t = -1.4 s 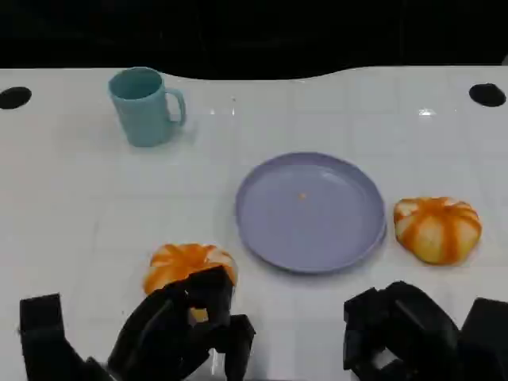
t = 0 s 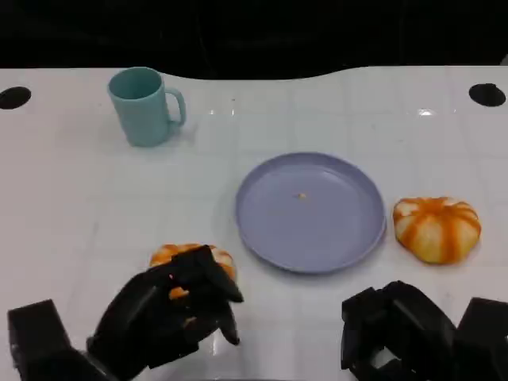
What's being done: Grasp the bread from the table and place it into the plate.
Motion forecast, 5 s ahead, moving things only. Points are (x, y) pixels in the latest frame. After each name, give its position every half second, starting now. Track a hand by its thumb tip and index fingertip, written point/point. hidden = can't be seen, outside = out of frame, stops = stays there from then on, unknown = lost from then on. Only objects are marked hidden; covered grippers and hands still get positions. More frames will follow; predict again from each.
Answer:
orange striped bread roll: (190, 281) (190, 281) (190, 281) (190, 281) (190, 281) (190, 281) (192, 273) (194, 262) (187, 253) (179, 237) (210, 215)
left robot hand: (236, 341)/(241, 300) (219, 333)/(237, 262) (203, 324)/(233, 224) (201, 325)/(229, 223) (203, 328)/(225, 230) (201, 323)/(220, 239) (200, 307)/(218, 238) (205, 294)/(220, 240) (206, 280)/(210, 240) (200, 264)/(209, 224) (229, 244)/(240, 201)

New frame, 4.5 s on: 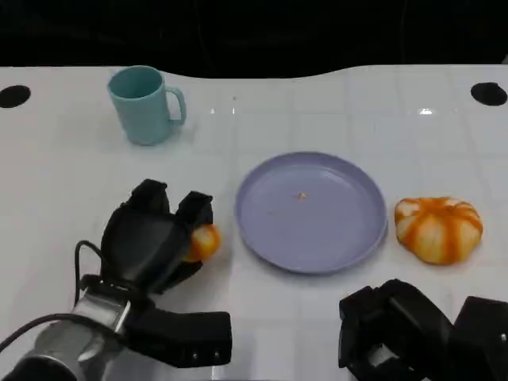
orange striped bread roll: (179, 237) (210, 215) (240, 194) (276, 190) (300, 200) (307, 202) stops
left robot hand: (200, 264)/(209, 224) (229, 244)/(240, 201) (259, 223)/(272, 178) (292, 220)/(309, 174) (305, 236)/(333, 182) (303, 246)/(337, 164) (300, 253)/(331, 153) (297, 252)/(321, 167) (268, 270)/(276, 240) (248, 310)/(238, 310) (241, 329)/(233, 369)

